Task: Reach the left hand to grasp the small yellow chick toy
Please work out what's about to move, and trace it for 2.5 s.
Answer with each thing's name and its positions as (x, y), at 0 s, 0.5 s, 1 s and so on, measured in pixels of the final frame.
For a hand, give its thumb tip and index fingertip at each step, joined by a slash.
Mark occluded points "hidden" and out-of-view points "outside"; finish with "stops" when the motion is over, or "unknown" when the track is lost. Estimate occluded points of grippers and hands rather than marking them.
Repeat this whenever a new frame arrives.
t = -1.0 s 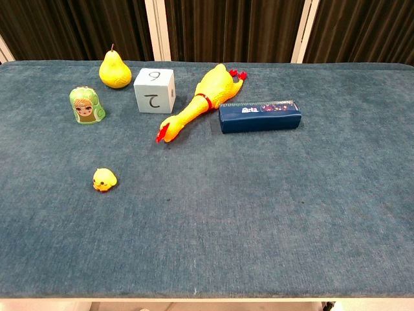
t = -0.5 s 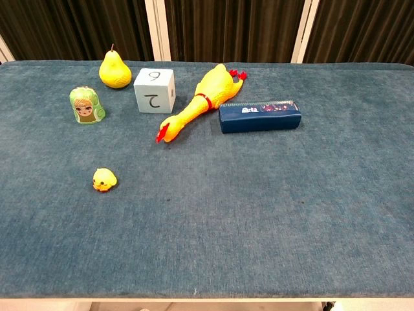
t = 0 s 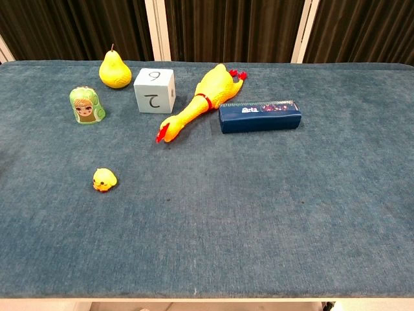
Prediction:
left five-fingered robot hand: outside (8, 179)/(41, 115) (52, 184)/(82, 135) (74, 196)/(98, 159) (93, 196)/(110, 172) (101, 192)/(111, 176)

